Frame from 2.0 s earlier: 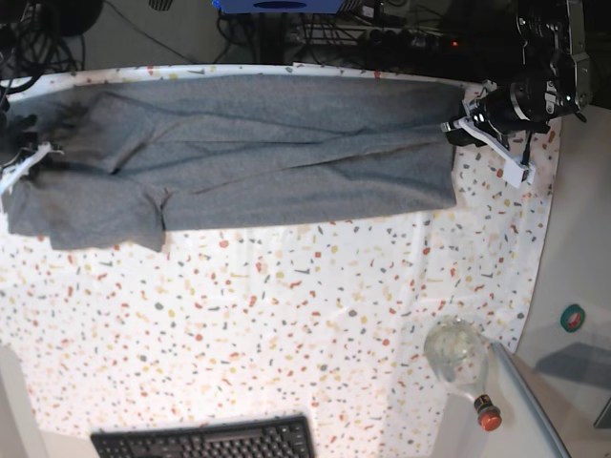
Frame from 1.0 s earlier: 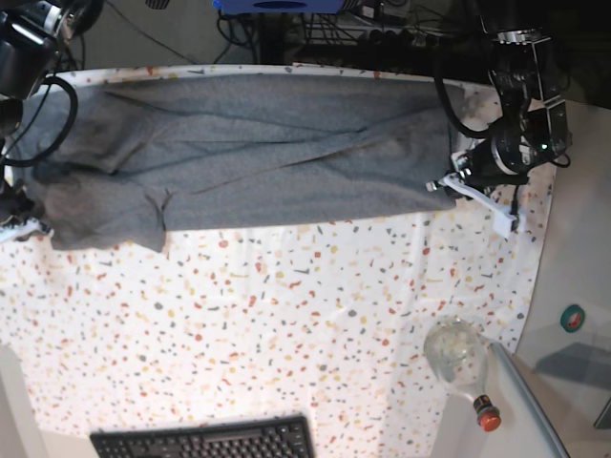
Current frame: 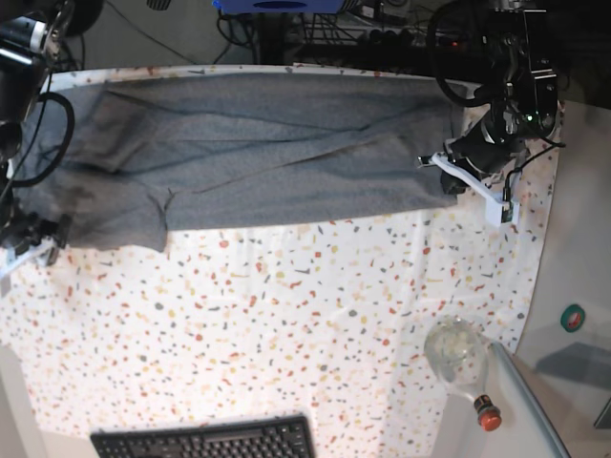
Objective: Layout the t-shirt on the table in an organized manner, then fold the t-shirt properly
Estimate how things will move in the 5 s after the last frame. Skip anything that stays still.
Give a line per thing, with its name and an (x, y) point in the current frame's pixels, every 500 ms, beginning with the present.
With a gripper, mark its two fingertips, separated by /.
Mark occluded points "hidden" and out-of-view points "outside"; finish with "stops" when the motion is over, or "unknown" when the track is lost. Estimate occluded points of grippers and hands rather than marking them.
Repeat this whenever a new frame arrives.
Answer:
grey t-shirt: (229, 156) (229, 156) (229, 156) (230, 155) (232, 153) (232, 153) (232, 153) (232, 153) (242, 153) (281, 156) (292, 157)
robot's left gripper: (446, 189)/(446, 189) (516, 171)/(516, 171) (529, 163)/(529, 163) (529, 163)/(529, 163) (538, 159)/(538, 159) (536, 164)/(536, 164) (515, 169)/(515, 169) (499, 136)/(466, 143) (437, 150)/(418, 151) (503, 153)/(501, 153) (413, 169)/(410, 168)
robot's right gripper: (48, 262)/(28, 254) (71, 261)/(37, 245) (67, 254)/(58, 250) (69, 234)/(69, 234) (75, 170)/(74, 170) (88, 138)/(87, 138) (81, 170)/(58, 166) (101, 173)/(78, 170) stops

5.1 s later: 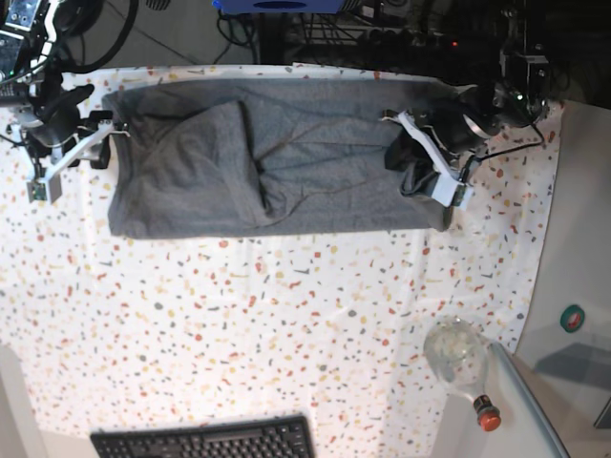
grey t-shirt: (286, 157) (273, 157) stops
robot's left gripper: (391, 165)/(388, 164) (324, 172)/(322, 171) (318, 163)/(316, 162) (318, 164)/(316, 163) (319, 165)/(315, 164) (290, 161)/(258, 144) (422, 198)/(407, 194) (600, 107)/(600, 107) stops
robot's right gripper: (100, 171)/(77, 168) (100, 171)/(77, 168) (100, 171)/(77, 168) (100, 171)/(77, 168) (101, 171)/(78, 168) (101, 171)/(78, 168) (134, 179)/(114, 184) (328, 145)/(328, 145) (362, 133)/(362, 133) (292, 196)/(292, 196) (296, 231)/(296, 231)

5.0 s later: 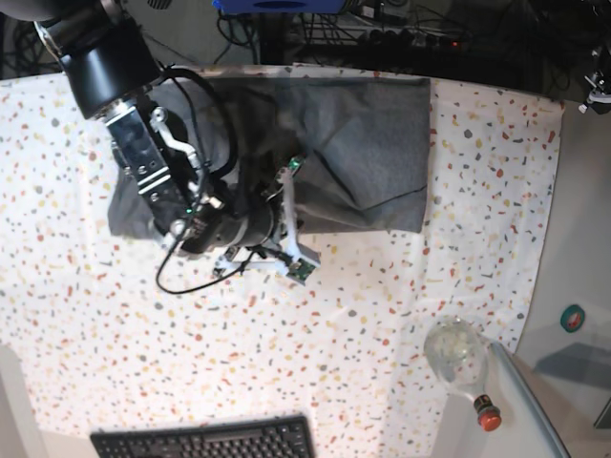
grey t-shirt: (269, 156) (269, 156) (267, 157) (263, 159) (259, 160) (259, 160) (259, 160) (255, 162) stops
robot's left gripper: (597, 108)/(597, 108) (592, 100)/(592, 101) (531, 111)/(531, 111) (408, 113)/(407, 113) (386, 94)/(386, 94) (411, 119)/(411, 119) (435, 217)/(435, 217) (404, 208)/(404, 208) (390, 241)/(390, 241) (392, 273)/(392, 273) (391, 153)/(390, 153)
robot's right gripper: (296, 231)/(296, 231) (313, 206)/(293, 227) (292, 218)/(292, 219) (291, 226)/(290, 227) (284, 233)/(283, 233) (312, 249)/(289, 270) (326, 148)/(326, 148) (334, 126)/(334, 126) (302, 109)/(302, 109) (300, 120)/(300, 120) (226, 209)/(226, 209)

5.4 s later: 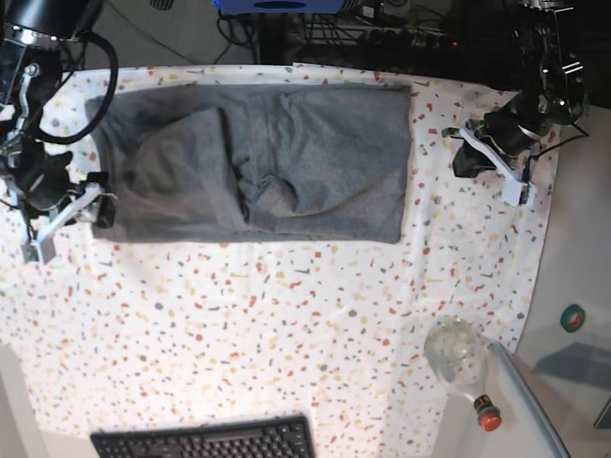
grey t-shirt: (251, 163) (251, 163) (251, 163) (229, 173) (226, 182) (246, 185) (258, 186) (260, 185) stops
robot's left gripper: (456, 172)/(455, 172) (446, 155)/(446, 155) (399, 159)/(399, 159) (354, 174)/(354, 174) (303, 191)/(303, 191) (302, 191)/(302, 191) (308, 191)/(307, 191) (308, 191)/(308, 190) (369, 181)/(369, 181) (398, 153)/(398, 153) (487, 179)/(487, 179)
robot's right gripper: (109, 229)/(80, 225) (109, 186)/(81, 177) (160, 176)/(130, 173) (138, 182)/(133, 181) (142, 211)/(140, 211) (208, 209)/(205, 209) (251, 203)/(248, 203) (250, 210)/(247, 210) (271, 206)/(230, 204) (320, 187)/(276, 201) (386, 169)/(343, 198)

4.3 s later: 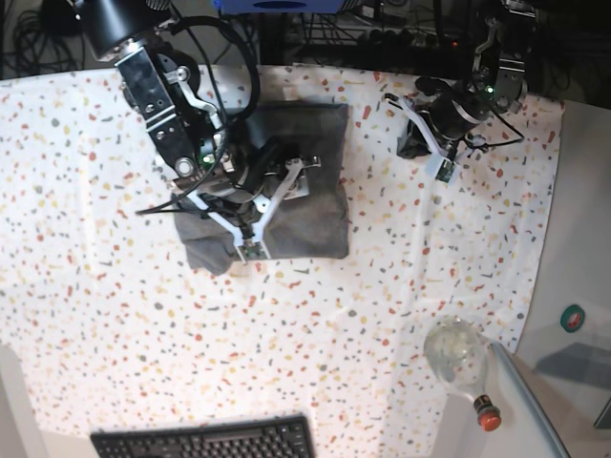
grey t-shirt: (261, 184) (262, 182) (262, 182) (263, 181) (263, 181) (263, 181) (274, 185) (289, 183) (239, 156) (237, 155) (237, 165)
robot's left gripper: (400, 152)/(399, 152) (446, 171)/(446, 171) (513, 169)/(513, 168) (440, 171)/(440, 171) (379, 178)/(331, 160) (328, 187)/(286, 176) (332, 185)/(329, 185) (333, 214)/(331, 210) (247, 211)/(248, 206) (240, 208)/(241, 203) (236, 240)/(242, 212)
robot's right gripper: (297, 198)/(253, 206) (363, 167)/(322, 190) (285, 241)/(274, 245) (271, 212)/(270, 212) (177, 224)/(177, 224) (172, 216)/(171, 216) (137, 214)/(137, 214) (61, 222)/(61, 222) (28, 189)/(28, 189) (31, 179)/(30, 179) (31, 181)/(31, 181)

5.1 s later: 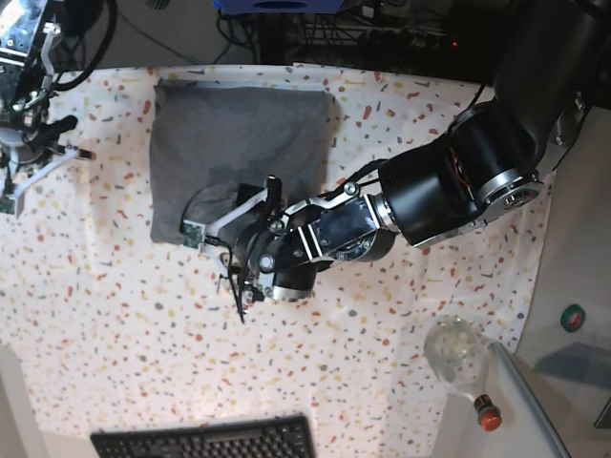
robot's left gripper: (233, 256)/(243, 210) (270, 252)/(270, 251) (285, 138)/(285, 138) (324, 173)/(323, 173) (330, 236)/(309, 209) (301, 222)/(292, 209) (296, 220)/(295, 218) (298, 209)/(297, 208) (296, 209)/(295, 208) (298, 211)/(297, 209) (287, 223)/(286, 222)
robot's right gripper: (35, 179)/(35, 179) (119, 173)/(119, 173) (180, 138)/(179, 138) (170, 158)/(169, 158) (162, 240)/(127, 242) (170, 229)/(133, 231) (173, 237)/(137, 239) (158, 229)/(125, 217) (160, 236)/(127, 224) (184, 223)/(153, 215) (147, 228)/(145, 227)

